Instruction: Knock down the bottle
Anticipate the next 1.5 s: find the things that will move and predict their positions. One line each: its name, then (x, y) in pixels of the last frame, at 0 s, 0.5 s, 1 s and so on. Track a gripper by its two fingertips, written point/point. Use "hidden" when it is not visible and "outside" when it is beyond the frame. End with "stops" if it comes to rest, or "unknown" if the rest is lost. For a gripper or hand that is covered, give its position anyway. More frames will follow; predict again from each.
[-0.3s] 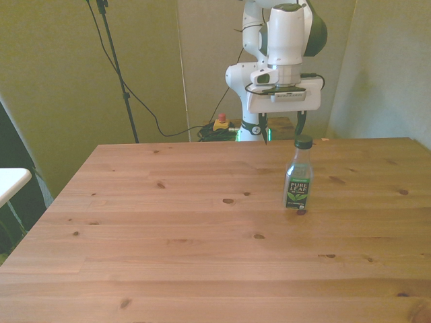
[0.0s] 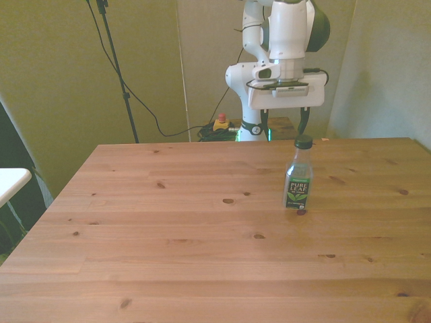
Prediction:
robot gripper: (268, 141)/(299, 139) (284, 141)/(311, 140) (295, 147)/(314, 147) (297, 151)/(305, 151)

